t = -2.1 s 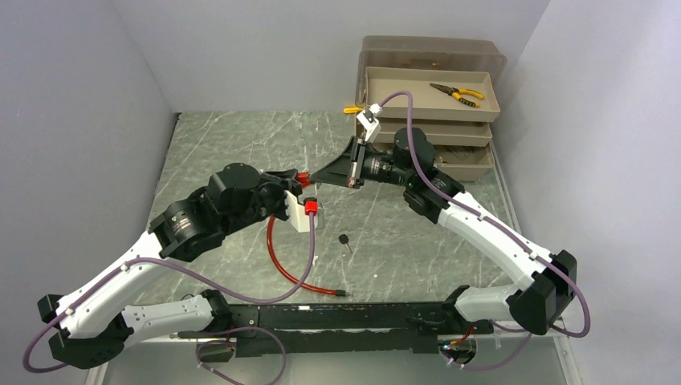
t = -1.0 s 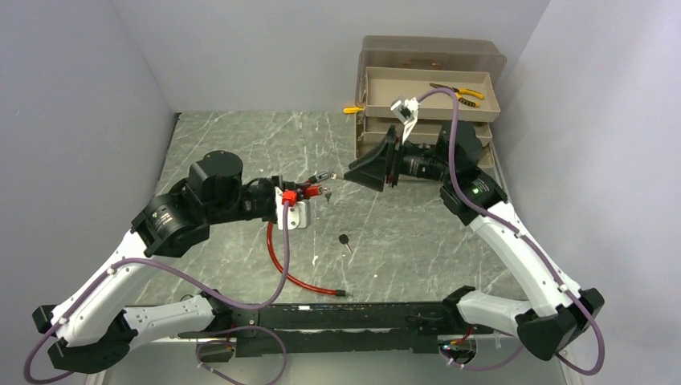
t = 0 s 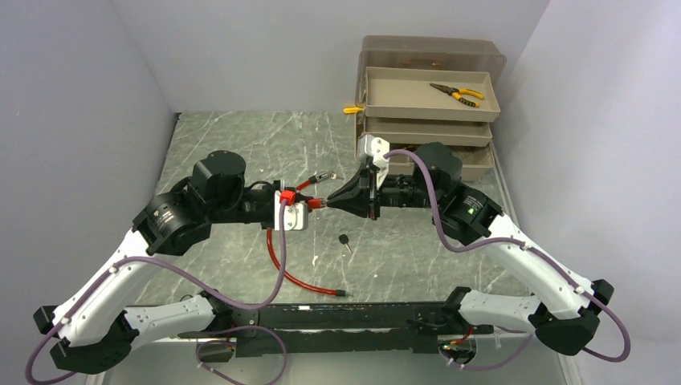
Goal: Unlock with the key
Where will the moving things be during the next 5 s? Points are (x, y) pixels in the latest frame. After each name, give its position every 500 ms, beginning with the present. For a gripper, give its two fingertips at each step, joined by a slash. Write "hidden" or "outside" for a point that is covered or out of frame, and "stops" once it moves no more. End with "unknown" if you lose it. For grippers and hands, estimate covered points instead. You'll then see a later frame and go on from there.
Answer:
robot's right gripper: (327, 203)/(327, 199) (321, 203)/(321, 201) (324, 211)/(326, 200) (325, 206)/(327, 188) (318, 206)/(319, 198) (317, 205)/(317, 204) (320, 204)/(320, 203) (321, 203)/(321, 202) (328, 202)/(333, 185) (326, 203)/(331, 182) (322, 202)/(322, 199)

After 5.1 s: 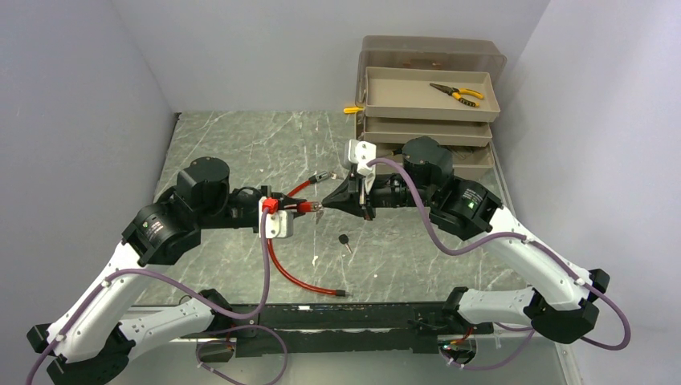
red cable padlock with keys: (304, 206) (304, 206) (304, 207) (303, 209) (302, 210) (300, 218) (299, 229) (316, 230) (336, 236) (316, 258) (312, 283)
robot's left gripper: (305, 204)/(305, 211) (305, 205)/(305, 212) (305, 205)/(305, 211) (306, 206)/(306, 212) (304, 208)/(304, 214) (304, 220)/(302, 227) (300, 229)/(299, 236) (300, 226)/(299, 232) (307, 215)/(306, 221) (298, 203)/(300, 233) (288, 205)/(296, 231)
robot's right gripper: (322, 204)/(322, 202) (327, 208)/(328, 200) (328, 213)/(329, 207) (323, 208)/(323, 206) (321, 209)/(321, 209) (319, 225)/(319, 224) (312, 232)/(312, 231) (296, 224)/(296, 224) (296, 213)/(296, 213) (313, 221)/(313, 220) (322, 215)/(326, 207)

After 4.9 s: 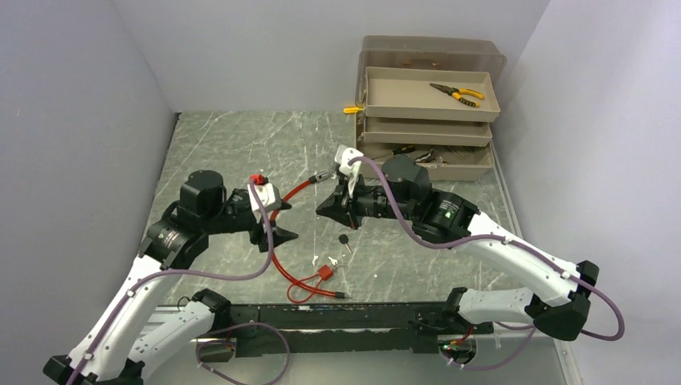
red cable padlock with keys: (312, 283) (311, 284) (309, 285) (309, 284) (308, 280) (304, 268) (296, 251) (287, 234) (275, 231) (270, 235) (278, 236)
robot's left gripper: (291, 208)/(298, 235) (286, 209)/(293, 237) (270, 192)/(282, 225) (239, 202)/(258, 237) (234, 209)/(253, 243) (222, 218)/(247, 250) (236, 219)/(258, 255) (252, 208)/(271, 244) (263, 218)/(278, 254) (270, 227)/(280, 266) (272, 228)/(279, 268)
robot's right gripper: (317, 211)/(318, 208) (330, 260)/(344, 245) (322, 279)/(334, 260) (322, 279)/(332, 263) (323, 274)/(329, 267) (318, 254)/(325, 247) (304, 237)/(312, 229) (305, 225)/(314, 218) (288, 220)/(297, 212) (286, 221)/(295, 213) (296, 231)/(305, 222)

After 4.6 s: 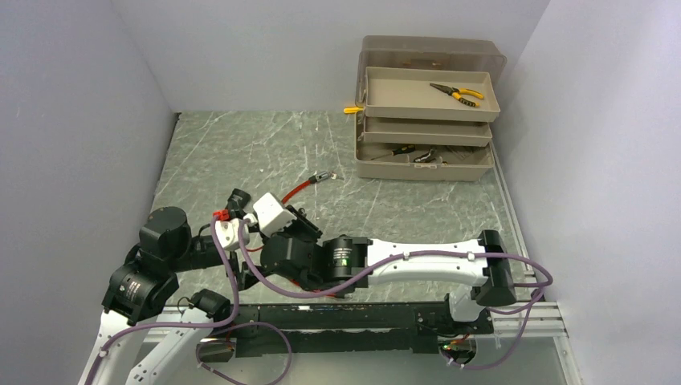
red cable padlock with keys: (269, 236) (279, 236) (287, 236) (302, 254) (320, 276) (320, 277) (320, 280) (322, 279) hidden hidden hidden
robot's left gripper: (271, 228)/(280, 267) (273, 228)/(280, 269) (279, 228)/(283, 269) (281, 216)/(287, 255) (280, 225)/(286, 263) (267, 213)/(277, 254) (258, 201)/(272, 243) stops
robot's right gripper: (287, 223)/(296, 215) (296, 231)/(306, 223) (301, 234)/(311, 224) (301, 229)/(301, 228) (324, 228)/(339, 216) (317, 280)/(335, 263) (308, 294)/(326, 277) (321, 291)/(336, 278) (316, 281)/(333, 269) (317, 283)/(331, 273) (324, 280)/(336, 271)

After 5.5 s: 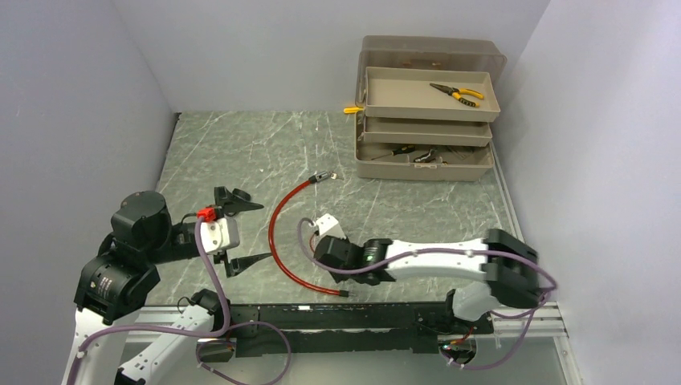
red cable padlock with keys: (322, 252) (310, 245) (307, 242) (304, 240) (302, 239) (300, 242) (292, 244) (285, 247) (285, 239) stops
robot's left gripper: (263, 207)/(272, 251) (272, 207)/(279, 250) (287, 213)/(289, 251) (296, 220)/(295, 258) (298, 235)/(297, 261) (300, 250)/(300, 250) (291, 250)/(291, 251) (291, 245)/(291, 245) stops
robot's right gripper: (333, 267)/(342, 260) (328, 255)/(333, 243) (324, 245)/(326, 237) (306, 244)/(304, 238) (301, 240)/(298, 233) (296, 246)/(293, 240) (309, 258)/(316, 239) (368, 249)/(384, 217) (314, 242)/(329, 214) (307, 244)/(316, 216) (302, 241)/(306, 228)

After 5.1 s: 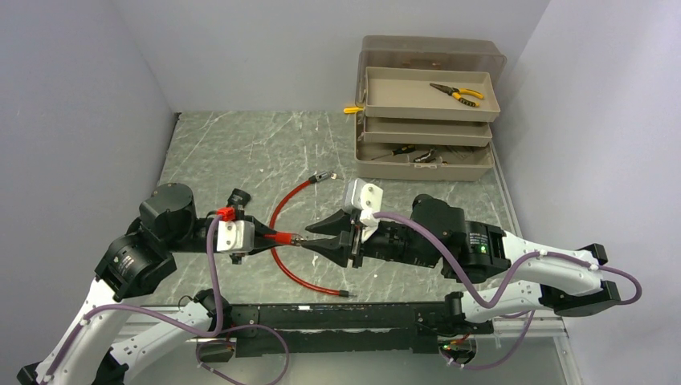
red cable padlock with keys: (281, 238) (280, 235) (282, 229) (287, 215) (287, 208) (290, 210) (294, 214) (294, 218) (293, 222) (292, 225) (292, 228)
robot's left gripper: (292, 240)/(292, 240) (291, 237)/(291, 237) (289, 229)/(289, 229) (285, 211)/(286, 212) (282, 196)/(282, 196) (286, 198)/(286, 199) (296, 220)/(296, 221) (301, 228)/(301, 228) (300, 231)/(300, 232) (292, 229)/(292, 229) (298, 210)/(292, 257)
robot's right gripper: (302, 241)/(305, 228) (300, 236)/(300, 236) (302, 227)/(302, 227) (307, 211)/(307, 211) (306, 206)/(306, 206) (311, 209)/(313, 206) (338, 217)/(345, 192) (309, 244)/(310, 211) (302, 223)/(302, 220) (300, 227)/(301, 221) (304, 232)/(305, 226)

